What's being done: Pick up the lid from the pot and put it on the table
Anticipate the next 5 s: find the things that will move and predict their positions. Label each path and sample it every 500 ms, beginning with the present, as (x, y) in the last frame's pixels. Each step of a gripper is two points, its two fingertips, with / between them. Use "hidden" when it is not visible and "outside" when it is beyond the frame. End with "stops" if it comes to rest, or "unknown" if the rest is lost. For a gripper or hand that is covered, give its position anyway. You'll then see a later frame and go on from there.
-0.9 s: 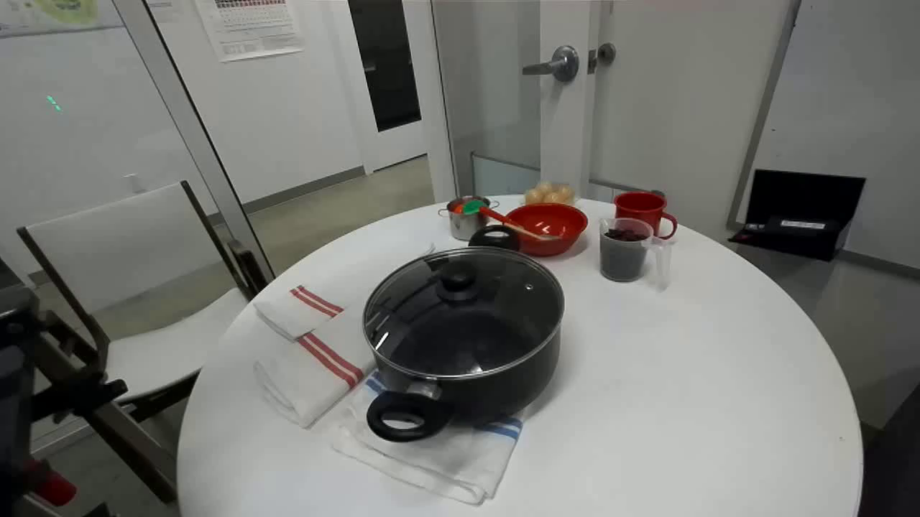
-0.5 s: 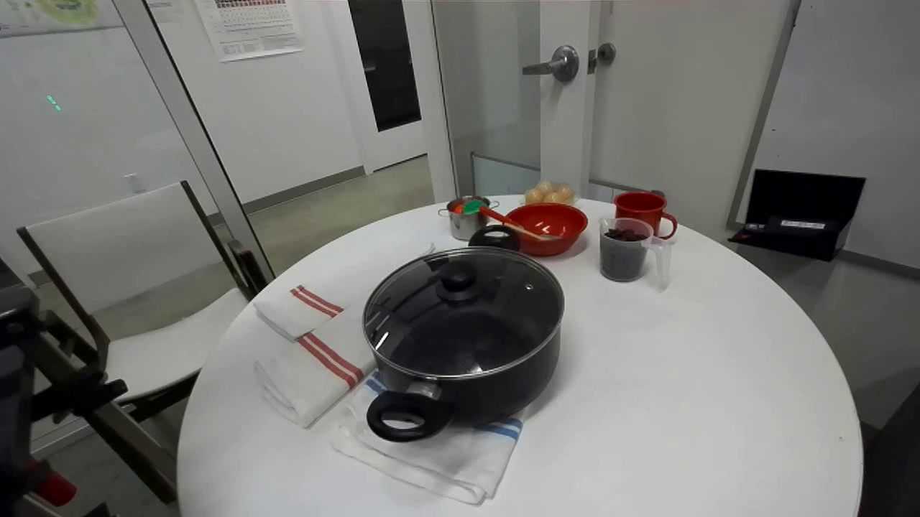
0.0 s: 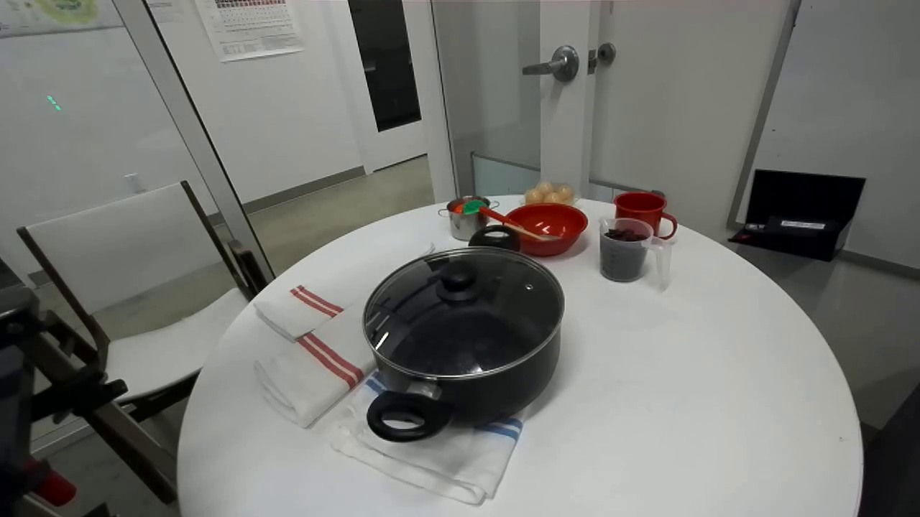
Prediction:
glass pot lid with black knob: (463, 310) (463, 310) (463, 310) (463, 310) (463, 310) (463, 310) (463, 310) (463, 310) (463, 309) (463, 302) (459, 266)
gripper: outside outside (389, 80)/(307, 79) (467, 177)/(388, 165) (497, 227)/(425, 213) (487, 267)/(421, 250) (480, 284)/(416, 266) (481, 290)/(427, 274) (473, 288)/(440, 279) (475, 281)/(441, 272) (473, 239)/(439, 233)

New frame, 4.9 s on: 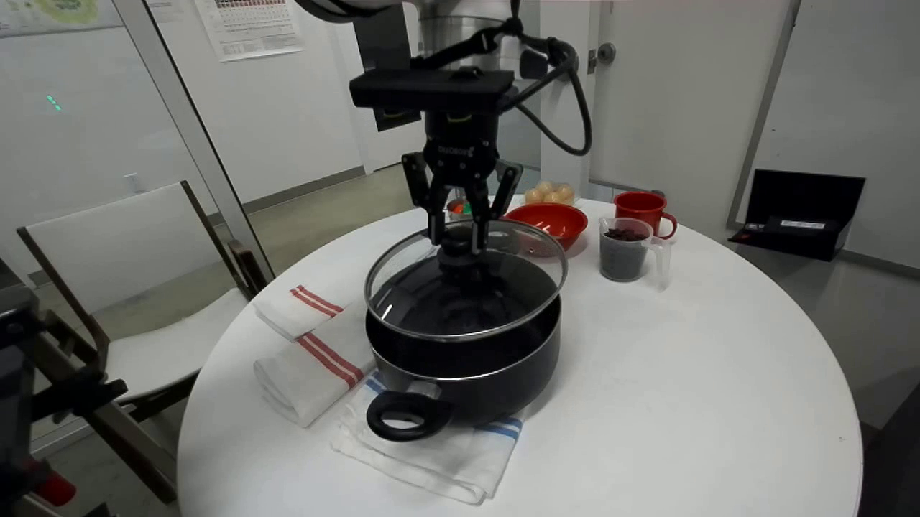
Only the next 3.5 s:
glass pot lid with black knob: (466, 279) (440, 234) (390, 210) (377, 217) (367, 225) (372, 246) (382, 264) (399, 276)
gripper: (476, 254)/(442, 247) (452, 207)/(418, 204) (401, 185)/(369, 185) (374, 187)/(345, 189) (380, 204)/(352, 206) (385, 225)/(358, 227) (396, 245)/(370, 247) (410, 258)/(385, 261)

